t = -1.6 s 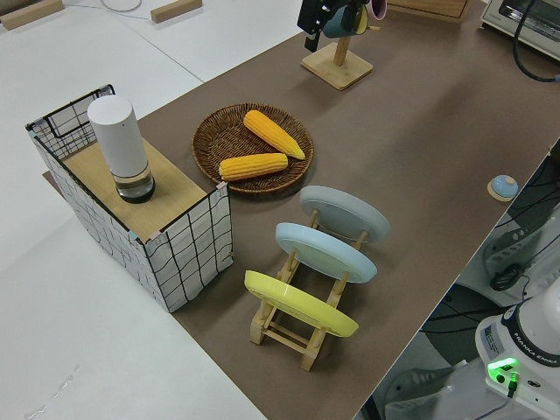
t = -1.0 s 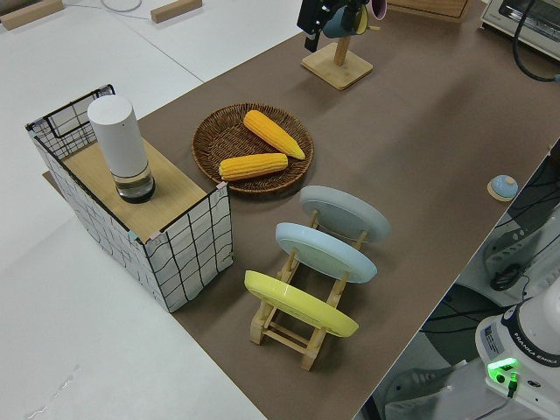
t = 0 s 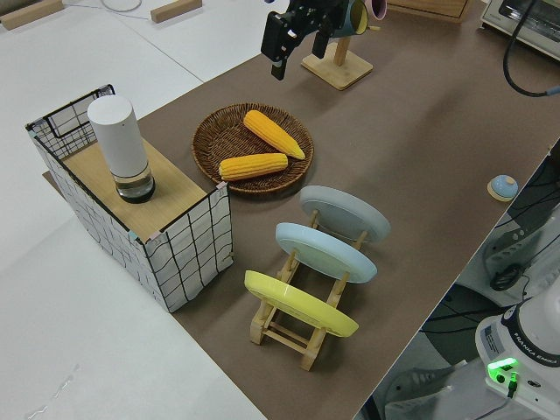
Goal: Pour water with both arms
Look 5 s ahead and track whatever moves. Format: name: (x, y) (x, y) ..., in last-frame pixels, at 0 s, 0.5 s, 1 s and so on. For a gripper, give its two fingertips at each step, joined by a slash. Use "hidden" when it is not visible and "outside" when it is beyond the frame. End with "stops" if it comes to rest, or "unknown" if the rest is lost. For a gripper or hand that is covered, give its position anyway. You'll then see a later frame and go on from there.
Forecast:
clear water bottle with white sleeve: (123, 149) (123, 149) (123, 149) (123, 149) (123, 149) (122, 149) (122, 148) (121, 147) (121, 144) (120, 136) (120, 128)
pink mug: (374, 4) hidden hidden hidden hidden (373, 2) (377, 2) (380, 1) (388, 1) (402, 3) (417, 4)
left gripper: (278, 78)/(318, 57) (226, 135)/(275, 110) (177, 184)/(234, 155) (147, 178)/(202, 147) (116, 171)/(171, 138) (93, 166)/(145, 132) (96, 165)/(142, 136) (99, 163)/(139, 139) (100, 160)/(137, 138) (100, 153)/(137, 130) (100, 145)/(136, 122)

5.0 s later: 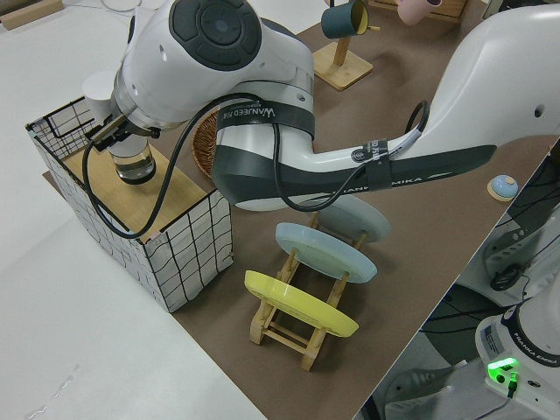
clear water bottle with white sleeve: (120, 128) (169, 106) (219, 84) (265, 69) (301, 83) (338, 96) (368, 107) (383, 111) (400, 115) (421, 116) (420, 120)
pink mug: (417, 4) (410, 42) (403, 80) (396, 111) (391, 115) (386, 119) (382, 123) stops
left gripper: (100, 145)/(136, 122) (152, 122)/(186, 99) (203, 99)/(237, 77) (252, 83)/(283, 62) (289, 95)/(318, 76) (325, 107)/(353, 90) (356, 117)/(382, 101) (371, 121)/(396, 104) (387, 123)/(412, 107) (409, 123)/(431, 106) (408, 126)/(430, 109)

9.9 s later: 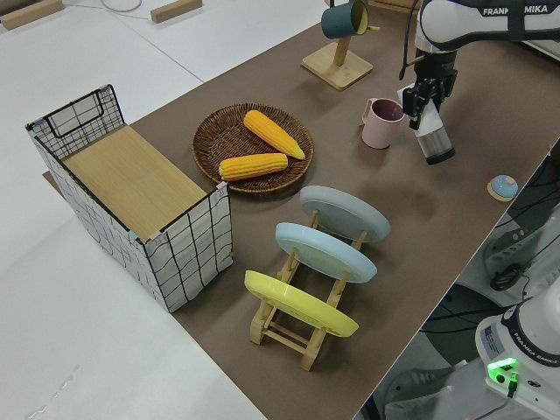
clear water bottle with white sleeve: (425, 124) (419, 124) (413, 124) (382, 110) (302, 72) (238, 60) (192, 81) (145, 102) (125, 118) (129, 130) (132, 140)
left gripper: (414, 129)/(437, 111) (408, 129)/(431, 111) (402, 129)/(425, 112) (371, 117)/(395, 99) (291, 81)/(318, 61) (224, 72)/(255, 51) (174, 94)/(208, 73) (123, 117)/(162, 95) (102, 134)/(142, 112) (107, 147)/(145, 124) (108, 158)/(149, 132)

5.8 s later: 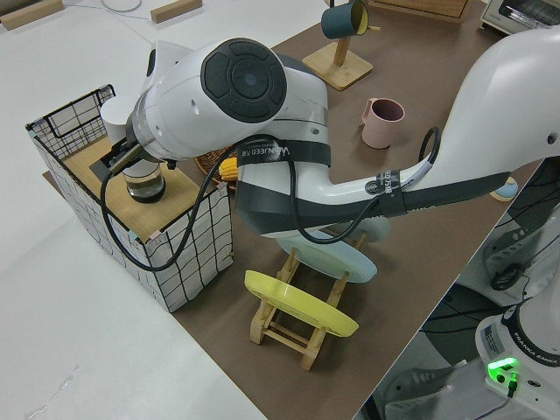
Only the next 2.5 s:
left gripper: (101, 175)/(157, 136) (134, 179)/(191, 142) (171, 177)/(226, 143) (223, 143)/(271, 112) (275, 108)/(315, 81) (303, 89)/(339, 64)

